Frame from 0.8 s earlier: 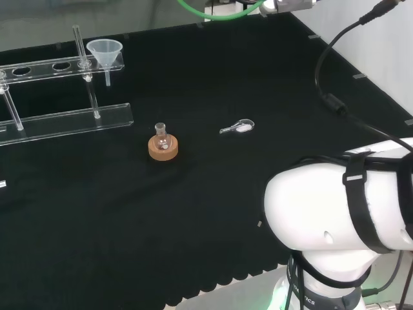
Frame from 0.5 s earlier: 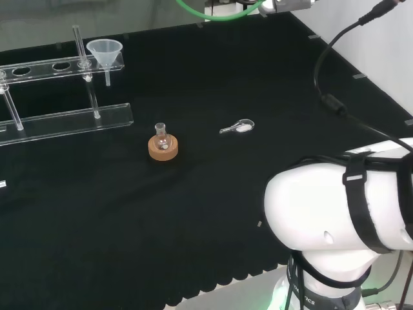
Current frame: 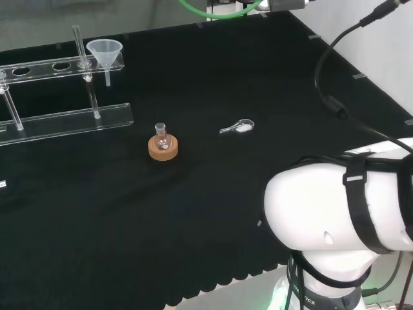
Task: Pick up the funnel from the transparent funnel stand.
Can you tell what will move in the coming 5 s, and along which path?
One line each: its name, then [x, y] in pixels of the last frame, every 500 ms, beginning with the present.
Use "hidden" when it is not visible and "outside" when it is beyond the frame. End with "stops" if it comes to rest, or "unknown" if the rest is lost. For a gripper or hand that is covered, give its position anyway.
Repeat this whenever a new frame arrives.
robot's hand: outside outside outside outside outside outside [76, 6] [67, 16] [81, 29] [72, 33] [72, 45]

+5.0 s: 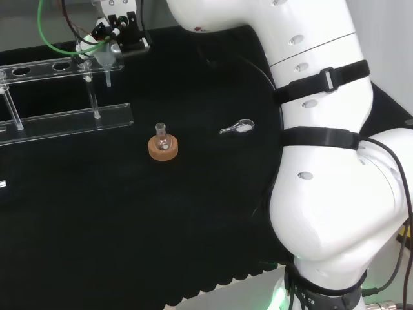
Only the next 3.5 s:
translucent plastic funnel: [105, 56] [106, 56] [106, 57] [108, 59] [105, 41] [126, 22] [148, 10] [173, 23]
robot's hand: [72, 45] [78, 45] [77, 46] [83, 51] [82, 30] outside outside [150, 14]

